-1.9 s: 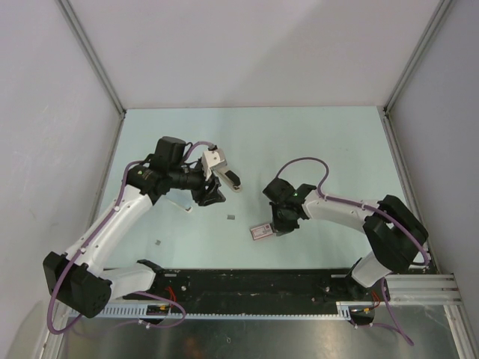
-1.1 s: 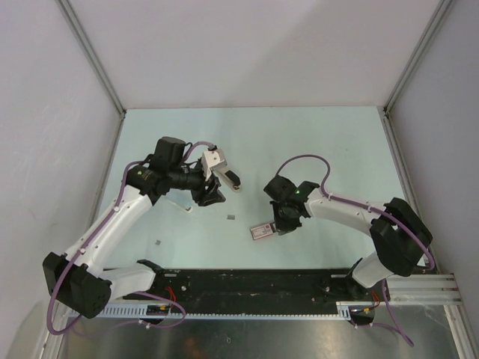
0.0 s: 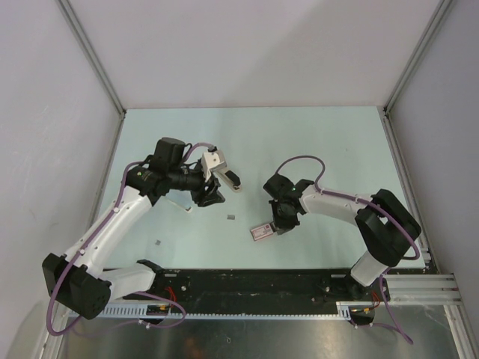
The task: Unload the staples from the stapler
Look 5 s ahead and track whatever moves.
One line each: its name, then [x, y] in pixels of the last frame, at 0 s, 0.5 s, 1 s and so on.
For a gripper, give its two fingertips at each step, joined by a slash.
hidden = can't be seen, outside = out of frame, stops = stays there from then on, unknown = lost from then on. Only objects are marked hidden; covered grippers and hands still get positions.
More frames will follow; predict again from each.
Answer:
robot's left gripper: [221, 187]/[225, 199] [221, 188]/[225, 201] [220, 189]/[225, 202] [220, 190]/[225, 203] [227, 205]/[229, 216] [230, 212]/[231, 223] [233, 211]/[233, 223] [235, 206]/[235, 219] [235, 207]/[235, 219] [232, 213]/[232, 216] [238, 195]/[239, 197]
robot's right gripper: [279, 233]/[279, 233] [277, 229]/[277, 229] [276, 228]/[276, 228] [256, 214]/[261, 212] [266, 210]/[272, 209] [272, 209]/[276, 209] [269, 209]/[273, 209] [268, 208]/[272, 208] [270, 206]/[273, 206] [273, 203]/[276, 203] [276, 198]/[278, 198]

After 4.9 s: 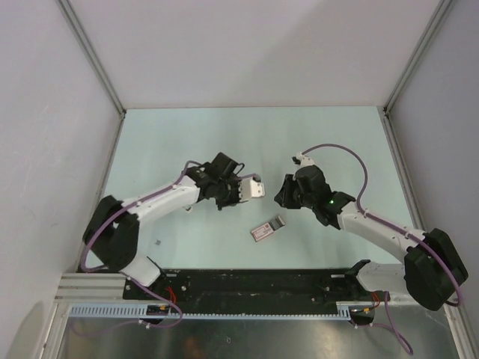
small grey staple strip: hidden [239, 153] [242, 147] [243, 150] [242, 149] [241, 147] [240, 146] [248, 156] [268, 202] hidden hidden
robot's left gripper: [235, 203]/[235, 205] [241, 150]/[241, 151] [244, 143]/[244, 143] [243, 146]/[243, 146] [241, 142]/[241, 142] [241, 141]/[241, 141] [240, 141]/[240, 142] [232, 139]/[234, 142] [220, 154]/[228, 158] [217, 171]/[225, 176] [218, 172]/[226, 177]
robot's right gripper: [276, 198]/[278, 198] [259, 191]/[267, 189] [253, 164]/[261, 154] [246, 151]/[251, 143] [242, 149]/[244, 146] [239, 149]/[240, 147] [238, 149]/[239, 148] [244, 160]/[245, 159] [268, 204]/[270, 204] [281, 223]/[284, 223] [281, 225]/[283, 224]

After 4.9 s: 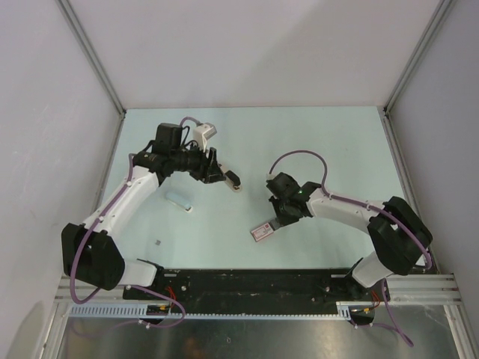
robot's left gripper: [218, 172]/[226, 177] [218, 173]/[226, 178] [218, 173]/[226, 178] [218, 173]/[226, 178] [218, 173]/[226, 178] [218, 173]/[226, 178] [233, 195]/[238, 205] [242, 221]/[244, 232] [247, 226]/[248, 237] [252, 223]/[253, 234] [252, 222]/[253, 233]
robot's right gripper: [281, 224]/[283, 224] [279, 225]/[281, 224] [278, 225]/[280, 224] [279, 225]/[281, 224] [278, 226]/[282, 224] [276, 223]/[283, 221] [285, 203]/[287, 202] [283, 216]/[285, 216] [281, 218]/[283, 219] stops

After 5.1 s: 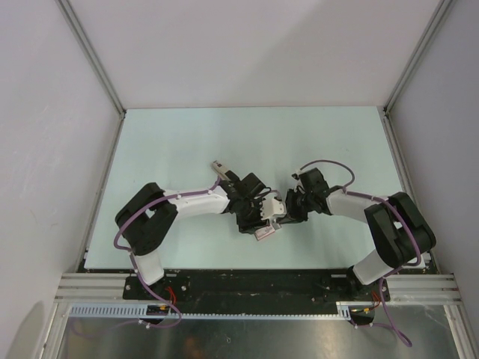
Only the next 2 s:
robot's left gripper: [252, 222]/[253, 233] [252, 221]/[253, 232] [252, 221]/[253, 232] [252, 221]/[253, 232] [239, 186]/[246, 209]
robot's right gripper: [277, 221]/[279, 222] [274, 224]/[275, 225] [273, 225]/[277, 226] [269, 223]/[274, 224] [272, 212]/[288, 218]

